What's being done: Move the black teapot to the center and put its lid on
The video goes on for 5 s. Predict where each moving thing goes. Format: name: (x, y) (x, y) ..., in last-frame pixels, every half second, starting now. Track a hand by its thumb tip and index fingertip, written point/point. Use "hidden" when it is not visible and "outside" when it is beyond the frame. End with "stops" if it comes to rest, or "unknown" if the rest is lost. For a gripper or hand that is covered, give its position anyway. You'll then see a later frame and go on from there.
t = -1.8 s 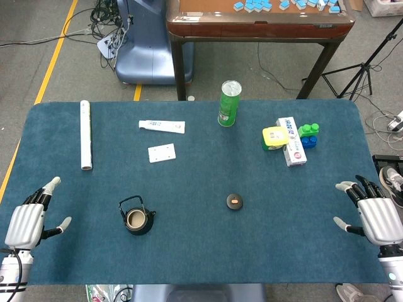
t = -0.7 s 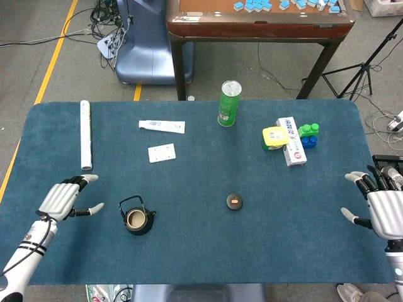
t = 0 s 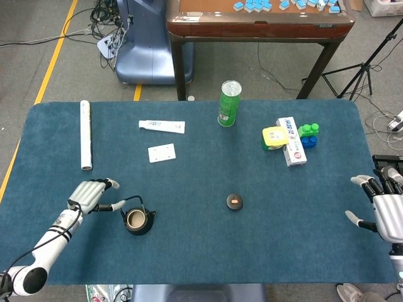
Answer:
black teapot: (138, 218) (138, 218) (138, 218) (139, 220) (137, 217) (128, 208) (134, 204) (148, 197) (166, 195) (183, 197) (191, 198)
left robot hand: (124, 202)/(118, 187) (132, 204)/(124, 193) (135, 210)/(128, 201) (132, 213)/(129, 205) (131, 211)/(125, 204) (128, 210)/(122, 205) (133, 203)/(125, 198) (150, 197)/(144, 192) (168, 195)/(163, 188) (183, 195)/(178, 188) (192, 194)/(187, 188)
right robot hand: (346, 212)/(351, 179) (349, 213)/(355, 181) (351, 214)/(358, 181) (353, 214)/(360, 182) (353, 213)/(360, 181) (353, 212)/(360, 179) (353, 212)/(360, 180) (356, 213)/(363, 181) (359, 214)/(367, 182) (362, 215)/(371, 183) (365, 215)/(375, 184)

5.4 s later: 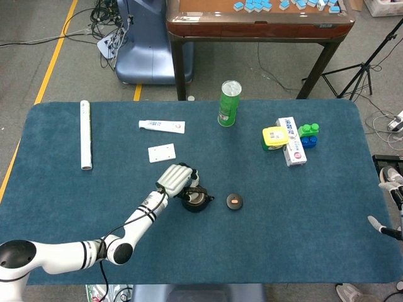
black teapot: (195, 199) (192, 197) (192, 197) (191, 196) (188, 191) stops
left robot hand: (196, 195)/(192, 188) (195, 197)/(194, 185) (193, 196)/(199, 166) (184, 187)/(190, 159) (183, 187)/(188, 159) (179, 188)/(183, 157) (146, 191)/(147, 157) (98, 198)/(92, 163) (78, 212)/(69, 177) (75, 219)/(67, 182) (75, 221)/(67, 185)
right robot hand: (368, 217)/(379, 185) (369, 218)/(379, 185) (367, 217)/(377, 185) (365, 216)/(375, 184) (365, 216)/(375, 184) (366, 215)/(376, 182) (348, 214)/(352, 182) (316, 215)/(310, 182) (278, 220)/(265, 193) (258, 220)/(245, 197) (247, 215)/(234, 194)

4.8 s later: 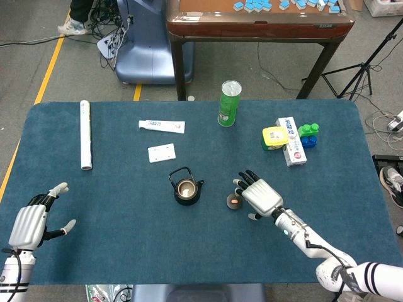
round black teapot lid: (235, 201) (235, 201) (235, 201) (235, 201) (234, 202) (226, 197) (209, 188) (194, 186) (187, 187) stops
left robot hand: (75, 221)/(67, 184) (74, 221)/(66, 185) (73, 222)/(64, 185) (71, 222)/(62, 185) (70, 222)/(60, 185) (69, 222)/(59, 186) (67, 224)/(56, 187) (63, 225)/(52, 188) (61, 226)/(50, 190) stops
right robot hand: (249, 216)/(237, 194) (243, 213)/(230, 192) (240, 212)/(228, 191) (240, 212)/(228, 192) (238, 212)/(226, 192) (229, 206)/(218, 186) (212, 199)/(201, 178) (198, 196)/(186, 176) (192, 197)/(178, 177) stops

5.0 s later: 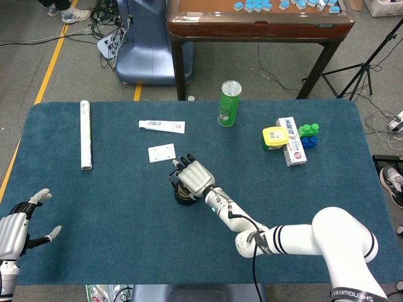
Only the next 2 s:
left robot hand: (60, 226)/(48, 190) (60, 226)/(48, 190) (60, 226)/(47, 189) (60, 221)/(48, 184) (65, 217)/(55, 181)
right robot hand: (191, 196)/(177, 177) (190, 194)/(175, 175) (198, 194)/(183, 174) (239, 189)/(228, 165) (297, 192)/(295, 163)

